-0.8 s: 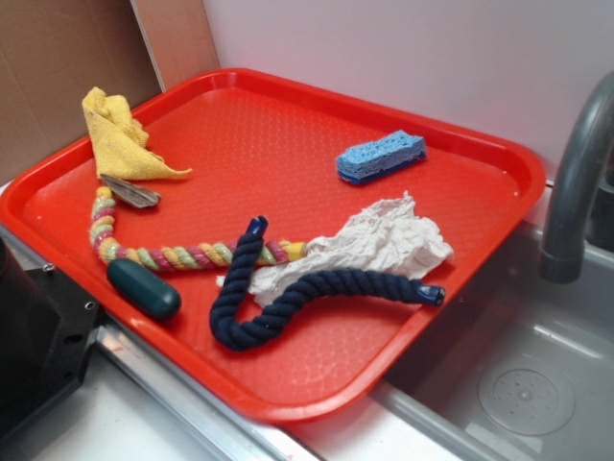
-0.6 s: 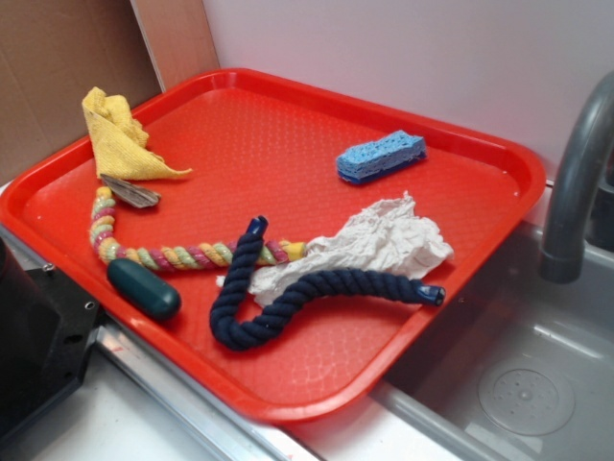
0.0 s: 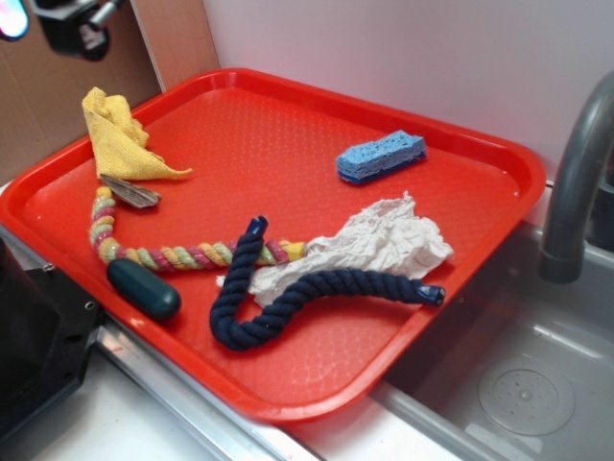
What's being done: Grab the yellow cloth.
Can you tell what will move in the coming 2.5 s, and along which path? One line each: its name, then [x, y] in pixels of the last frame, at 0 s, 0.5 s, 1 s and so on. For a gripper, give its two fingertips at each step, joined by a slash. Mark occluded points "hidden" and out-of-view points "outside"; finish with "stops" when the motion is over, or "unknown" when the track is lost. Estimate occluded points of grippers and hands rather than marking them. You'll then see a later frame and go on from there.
robot's right gripper: [22, 22]/[90, 35] [44, 78]/[118, 73] [81, 103]/[149, 97] [72, 122]/[138, 110] [89, 133]/[144, 123] [98, 96]/[124, 91]

